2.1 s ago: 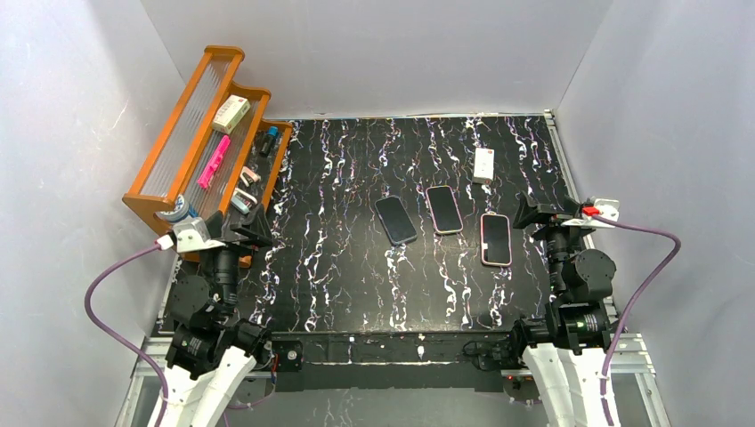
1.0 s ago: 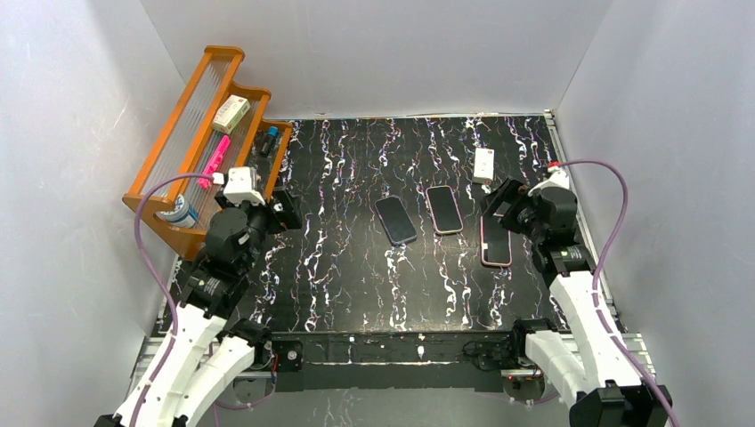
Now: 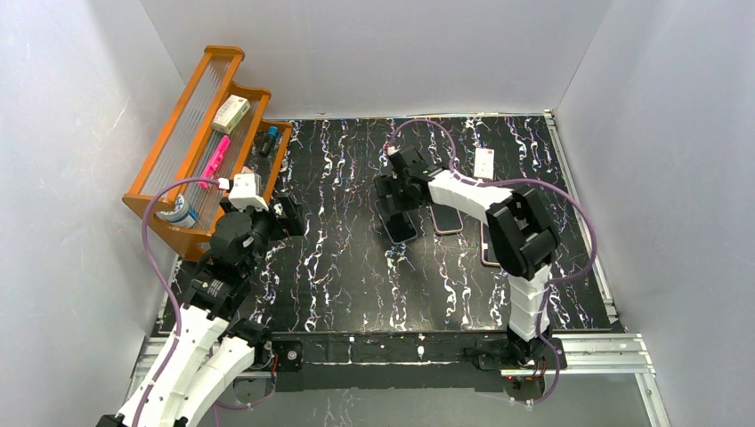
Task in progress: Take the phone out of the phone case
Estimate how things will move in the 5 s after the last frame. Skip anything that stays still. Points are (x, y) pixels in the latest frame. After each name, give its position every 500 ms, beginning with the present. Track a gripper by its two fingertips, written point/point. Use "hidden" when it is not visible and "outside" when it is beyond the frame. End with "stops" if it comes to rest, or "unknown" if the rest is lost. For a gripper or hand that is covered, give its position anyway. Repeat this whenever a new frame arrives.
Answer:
dark blue phone: (395, 219) (395, 219) (395, 221) (393, 231) (388, 237) (381, 229) (376, 225) (369, 217) (364, 208) (362, 201) (377, 201)
clear phone case: (395, 219) (395, 219) (395, 221) (393, 231) (388, 237) (381, 229) (376, 225) (369, 217) (364, 208) (362, 201) (377, 201)
robot's left gripper: (266, 206)/(301, 202) (268, 206)/(302, 203) (288, 214)/(320, 209) (314, 227)/(342, 216) (338, 230)/(359, 216) (358, 224)/(372, 213) (374, 223)/(375, 222) (367, 210)/(367, 209) (366, 202)/(367, 202) (362, 197)/(363, 196) (378, 197)/(378, 197)
robot's right gripper: (384, 213)/(412, 207) (381, 227)/(409, 218) (384, 229)/(407, 221) (384, 242)/(408, 233) (375, 242)/(398, 235) (367, 235)/(389, 227) (364, 234)/(385, 226) (369, 216)/(392, 207) (377, 210)/(396, 206) (388, 219)/(406, 217) (390, 227)/(403, 224)

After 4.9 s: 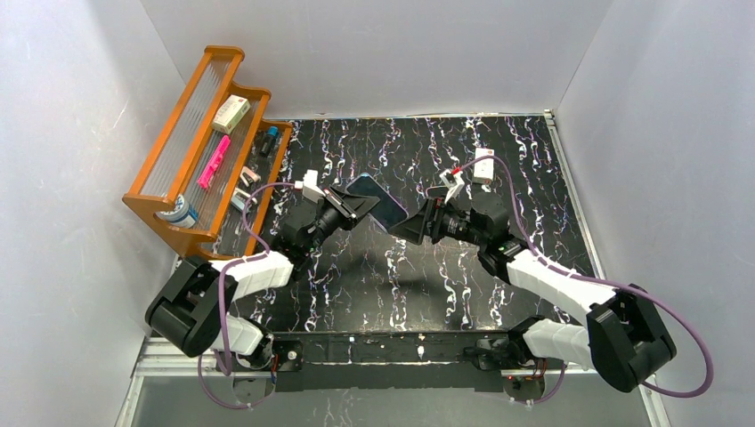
dark blue phone: (377, 202) (373, 195) (375, 193) (374, 191) (368, 188) (365, 188) (357, 184) (361, 195) (360, 202) (361, 207) (360, 210)
clear phone case: (377, 202) (373, 195) (375, 193) (374, 191) (368, 188) (365, 188) (357, 184) (361, 195) (360, 202) (361, 207) (360, 210)
robot's left gripper: (377, 198)/(377, 197) (371, 193)/(371, 193) (375, 190)/(375, 189) (374, 188)/(373, 187) (370, 185)/(369, 184) (366, 184)/(365, 183) (358, 181)/(358, 180) (362, 188)/(362, 188) (363, 203)/(364, 203) stops
robot's right gripper: (390, 228)/(404, 225) (390, 224)/(397, 221) (388, 222)/(392, 220) (389, 222)/(389, 222) (385, 217)/(385, 216) (382, 217)/(382, 216) (378, 220)/(382, 210) (385, 235)/(391, 219) (382, 238)/(383, 222) (379, 240)/(378, 233) (376, 246)/(374, 240)

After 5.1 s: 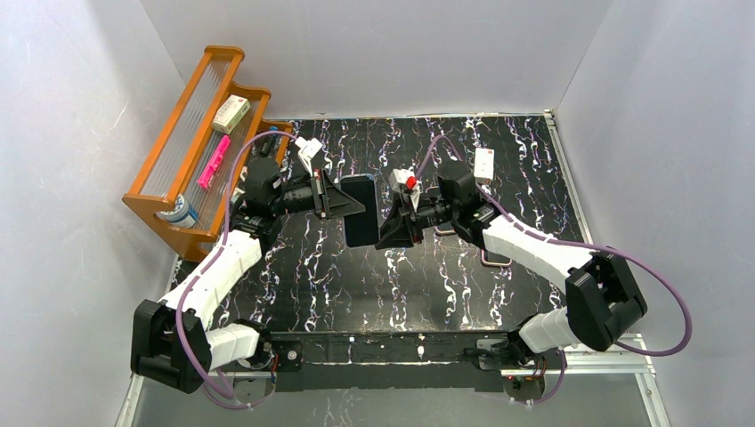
dark blue phone: (360, 210) (359, 205) (354, 199) (348, 200) (349, 197) (350, 197) (350, 195) (353, 193) (355, 193) (356, 197) (359, 203)
clear phone case: (360, 210) (359, 205) (354, 199) (348, 200) (349, 197) (350, 197) (350, 195) (353, 193) (355, 193) (356, 197) (359, 203)
robot's left gripper: (365, 207)/(365, 207) (365, 202)/(365, 202) (357, 192)/(358, 192) (351, 196)/(351, 195) (352, 192)/(352, 192) (353, 191)/(353, 191) (353, 189)/(353, 188) (356, 187)/(357, 187) (358, 188)/(358, 188) (357, 193)/(357, 192) (361, 201)/(361, 200)
robot's right gripper: (375, 247)/(373, 240) (370, 240)/(369, 233) (375, 219)/(377, 215) (382, 231)/(392, 219) (374, 230)/(380, 226) (373, 226)/(378, 223) (371, 225)/(375, 222) (375, 221)/(378, 219) (381, 218)/(382, 217) (383, 216)/(384, 216) (388, 203)/(389, 204)

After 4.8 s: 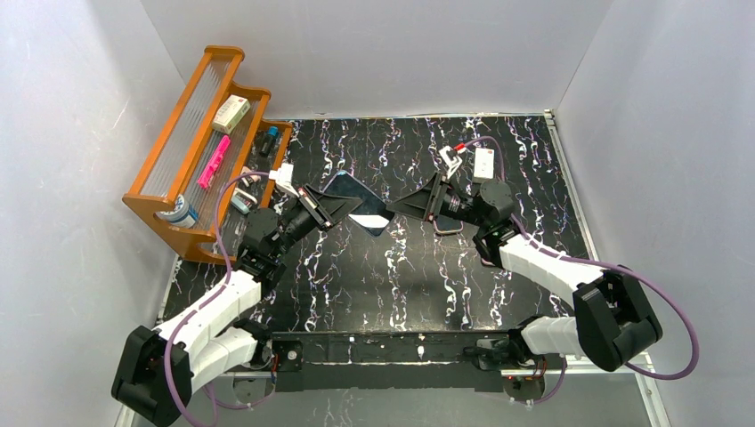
dark blue phone: (359, 203) (361, 203) (368, 200) (367, 201) (371, 190) (373, 184) (374, 183) (374, 182) (376, 186) (380, 196) (390, 196)
clear phone case: (359, 203) (361, 203) (368, 200) (367, 201) (371, 190) (373, 184) (374, 183) (374, 182) (371, 183) (365, 188) (353, 194)
robot's left gripper: (361, 201)/(361, 200) (363, 200)/(363, 200) (373, 198)/(373, 197) (373, 205)/(380, 203) (355, 209)/(369, 209) (359, 219)/(373, 218) (364, 221)/(377, 218) (369, 219)/(380, 215) (377, 208)/(383, 205) (368, 205)/(369, 205) (350, 207)/(351, 207)
robot's right gripper: (388, 204)/(389, 205) (387, 207)/(388, 208) (384, 205)/(384, 205) (379, 207)/(380, 207) (387, 193)/(387, 193) (388, 189)/(388, 190) (388, 189)/(388, 189) (389, 187)/(389, 188) (391, 190)/(391, 190) (394, 202)/(394, 202) (403, 200)/(404, 200)

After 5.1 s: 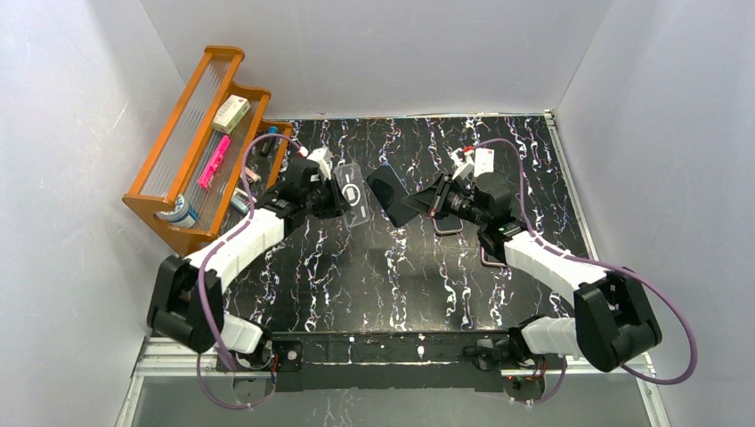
dark blue phone: (392, 196) (397, 201) (394, 204) (385, 208) stops
clear phone case: (352, 195) (357, 211) stops
robot's left gripper: (350, 208)/(351, 208) (352, 222)/(353, 221) (344, 220)/(357, 216) (320, 218)/(348, 212) (283, 183)/(316, 179) (258, 186)/(293, 182) (247, 192)/(282, 185) (247, 199)/(282, 191) (249, 202)/(284, 194) (255, 202)/(289, 195) (289, 209)/(318, 204)
robot's right gripper: (403, 200)/(404, 200) (406, 204)/(407, 204) (402, 206)/(403, 206) (393, 207)/(395, 208) (387, 217)/(394, 221) (380, 214)/(397, 219) (381, 217)/(404, 218) (417, 209)/(447, 205) (431, 209)/(461, 207) (431, 213)/(460, 210) (428, 214)/(451, 212)

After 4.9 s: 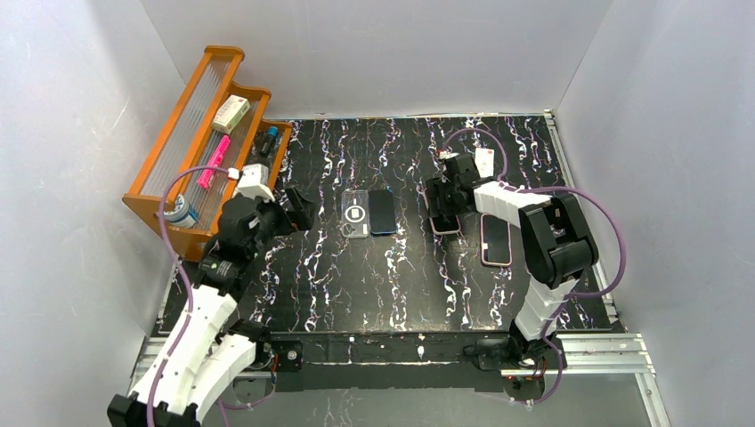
phone in pink case: (441, 211) (426, 230) (403, 236) (388, 238) (381, 230) (369, 227) (359, 207) (358, 200) stops
robot's left gripper: (285, 207)/(315, 202) (324, 229)/(347, 218) (357, 230)/(378, 218) (370, 230)/(382, 222) (381, 224)/(382, 223) (368, 220)/(369, 219) (358, 199)/(358, 198) (356, 193)/(356, 192) stops
robot's right gripper: (430, 213)/(453, 211) (416, 232)/(437, 231) (395, 231)/(415, 226) (378, 245)/(397, 234) (372, 239)/(389, 227) (378, 224)/(398, 214) (388, 223)/(401, 219) (382, 222)/(386, 220) (377, 221)/(379, 219) (375, 223)/(376, 220) (370, 229)/(370, 229)

